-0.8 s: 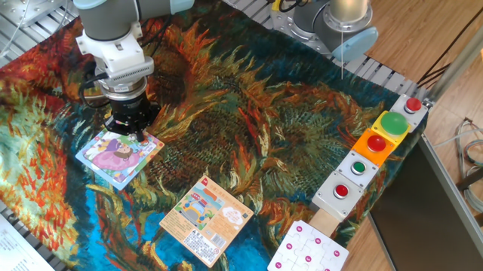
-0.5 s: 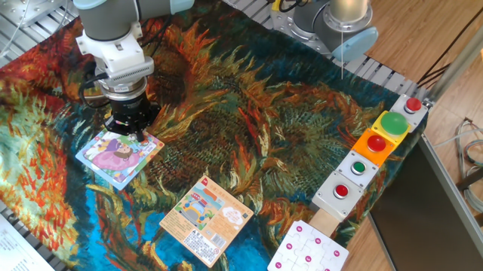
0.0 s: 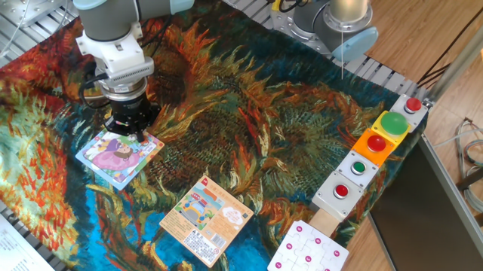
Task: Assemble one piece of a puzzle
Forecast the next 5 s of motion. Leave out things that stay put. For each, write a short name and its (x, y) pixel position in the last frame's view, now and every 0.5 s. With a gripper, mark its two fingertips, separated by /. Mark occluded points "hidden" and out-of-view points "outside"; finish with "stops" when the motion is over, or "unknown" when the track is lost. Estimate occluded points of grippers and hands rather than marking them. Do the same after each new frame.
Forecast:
gripper: (142, 140)/(141, 140) (142, 140)/(141, 140) (141, 141)/(141, 141) (142, 139)/(141, 140) (141, 138)/(141, 138) (138, 138)/(137, 138) (136, 139)/(135, 139) (136, 139)/(136, 139) (133, 133)/(132, 133) stops

